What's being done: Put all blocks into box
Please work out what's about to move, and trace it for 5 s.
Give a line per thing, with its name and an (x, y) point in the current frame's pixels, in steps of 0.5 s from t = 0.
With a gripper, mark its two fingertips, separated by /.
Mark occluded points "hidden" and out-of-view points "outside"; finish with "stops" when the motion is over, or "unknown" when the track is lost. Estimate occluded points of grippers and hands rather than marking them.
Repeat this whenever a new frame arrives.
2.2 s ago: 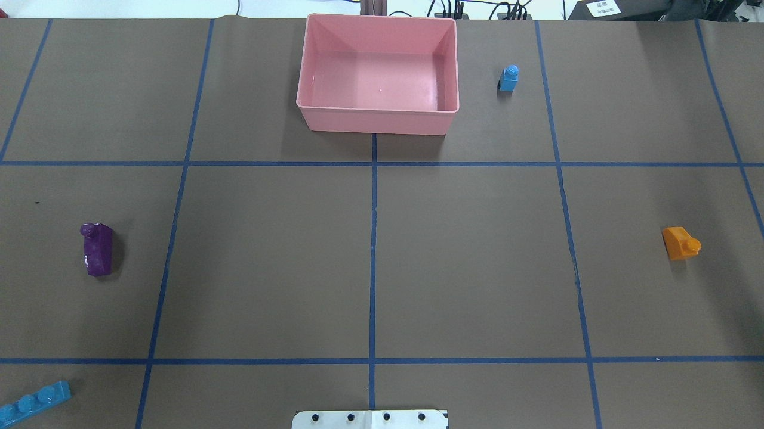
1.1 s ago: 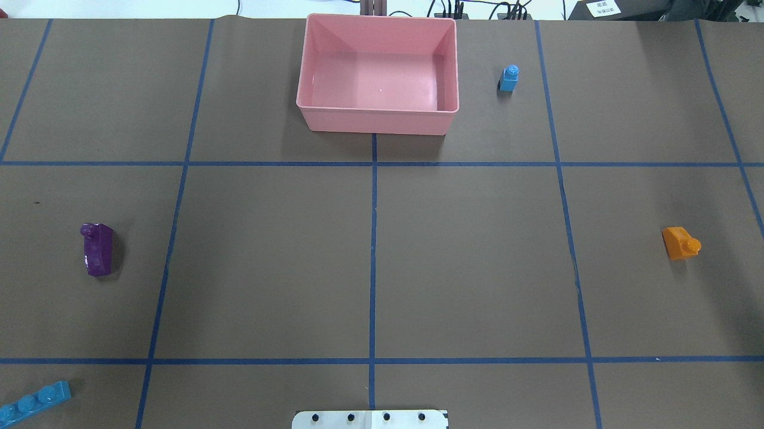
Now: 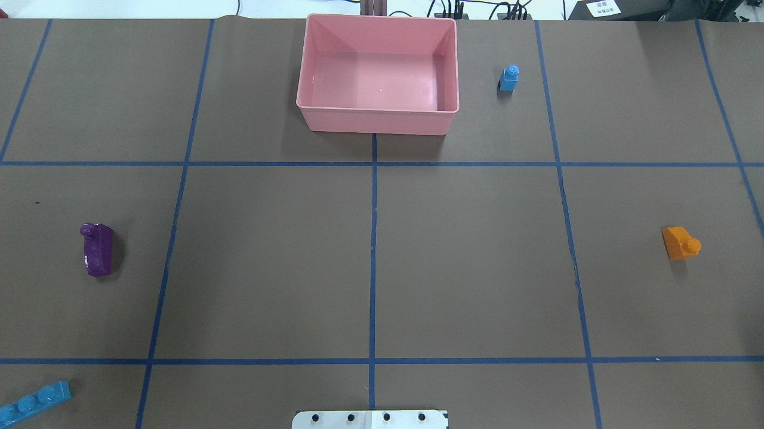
robot's left gripper: outside outside outside outside outside outside outside outside outside/(9, 223) outside/(29, 315) (0, 333)/(22, 375)
robot's right gripper: outside outside outside outside outside outside outside outside (736, 200)/(752, 202) (620, 98)/(639, 102) (492, 47)/(509, 55)

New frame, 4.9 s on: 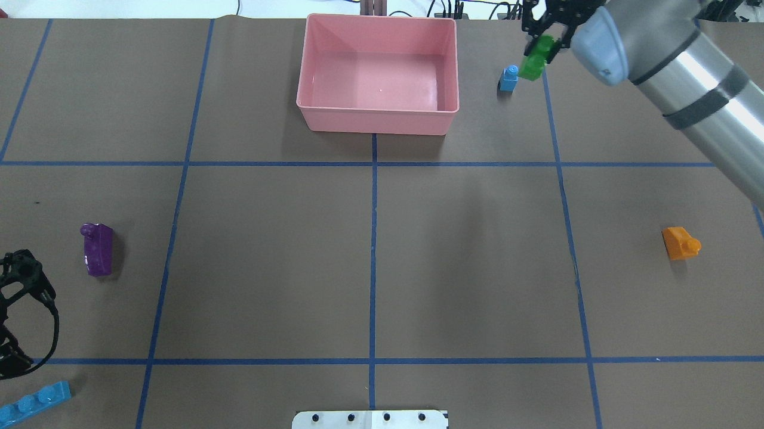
green block: (536, 58) (481, 75) (426, 91) (399, 99) stops
long blue block: (33, 404) (33, 404) (33, 404) (33, 404) (33, 404) (33, 404) (37, 399) (59, 364) (109, 265) (206, 175) (289, 89)
robot's left gripper: (4, 321)/(28, 361) outside/(14, 398) (2, 377)/(16, 424) (12, 375)/(25, 422) (18, 375)/(31, 420) (18, 387)/(29, 423) (25, 398)/(32, 414) (62, 359)/(71, 374) (91, 264)/(105, 275) (192, 179)/(209, 184) (281, 80)/(299, 78)
robot's right gripper: (524, 56)/(542, 62) (432, 50)/(447, 58) (403, 58)/(421, 68) (390, 35)/(430, 59) (418, 23)/(459, 50) (439, 22)/(479, 51) (447, 26)/(487, 54) (506, 42)/(546, 68) (589, 108)/(630, 127) (657, 196)/(702, 207) (655, 239)/(701, 242)

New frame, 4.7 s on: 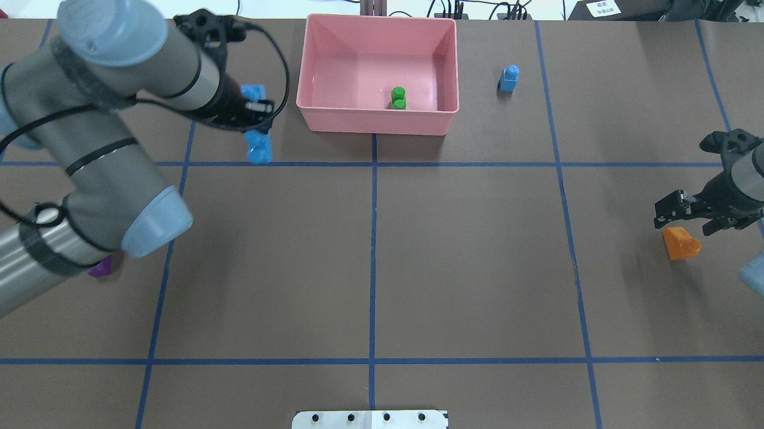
long blue block: (257, 124) (310, 68) (334, 44) (344, 25) (351, 71) (356, 74) stops
orange block: (680, 243) (680, 243) (680, 243) (679, 245) (661, 231) (562, 131) (479, 67) (440, 82) (427, 100) stops
robot's left gripper: (239, 133)/(257, 134) (295, 64)/(313, 61) (320, 38)/(338, 34) (332, 17)/(348, 13) (325, 21)/(362, 14) (269, 35)/(318, 35) (158, 80)/(205, 85) (64, 153)/(112, 156) (35, 203)/(85, 197) (53, 232)/(102, 226) (69, 251)/(114, 247)
robot's right gripper: (657, 223)/(702, 231) (656, 244)/(702, 245) (660, 247)/(703, 247) (667, 252)/(683, 252) (654, 238)/(670, 239) (563, 131)/(580, 134) (464, 63)/(481, 68) (424, 75)/(440, 79) (411, 67)/(451, 77) (453, 26)/(495, 40) (506, 38)/(547, 49)

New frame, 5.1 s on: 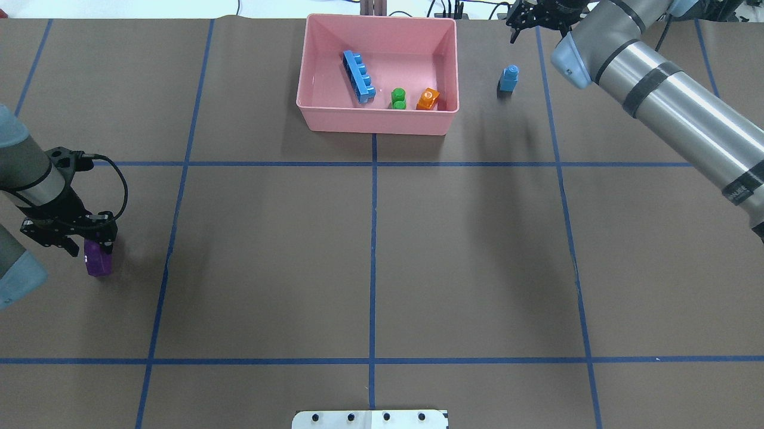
purple block: (98, 249) (106, 244) (139, 211) (189, 168) (240, 125) (276, 102) (301, 94) (325, 86) stops
small blue block: (509, 79) (509, 79) (509, 79) (509, 79) (509, 79) (502, 64) (489, 38) (477, 12) (423, 57) (392, 65) (387, 56)
robot's left gripper: (73, 253)/(113, 249) (92, 251)/(110, 250) (128, 214)/(147, 212) (167, 170)/(186, 168) (221, 129)/(240, 126) (277, 89)/(295, 85) (304, 55)/(321, 51) (311, 46)/(337, 39) (292, 26)/(339, 11) (194, 47)/(244, 34) (82, 81)/(137, 82)
robot's right gripper: (513, 44)/(553, 55) (519, 64)/(558, 73) (509, 78)/(548, 86) (501, 81)/(539, 87) (491, 81)/(526, 85) (500, 85)/(515, 86) (497, 36)/(511, 38) (461, 11)/(477, 15) (410, 52)/(425, 57) (374, 65)/(414, 82) (489, 54)/(533, 71)

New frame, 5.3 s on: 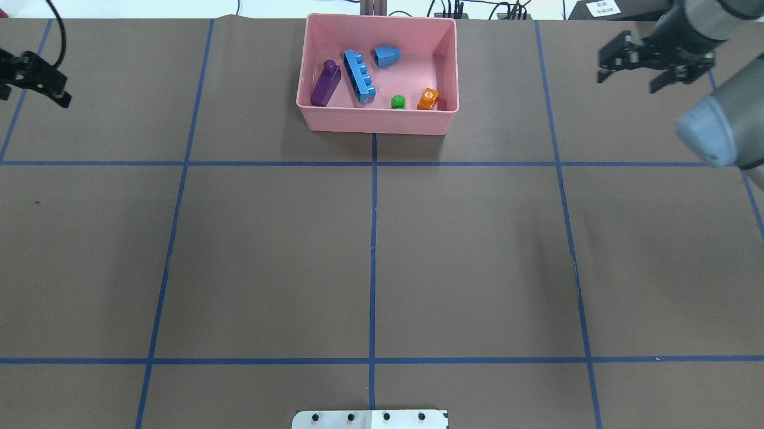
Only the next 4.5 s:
robot's left gripper: (16, 96)/(71, 103) outside outside outside outside outside stops
robot's right gripper: (593, 79)/(641, 89) outside outside outside outside outside outside outside stops

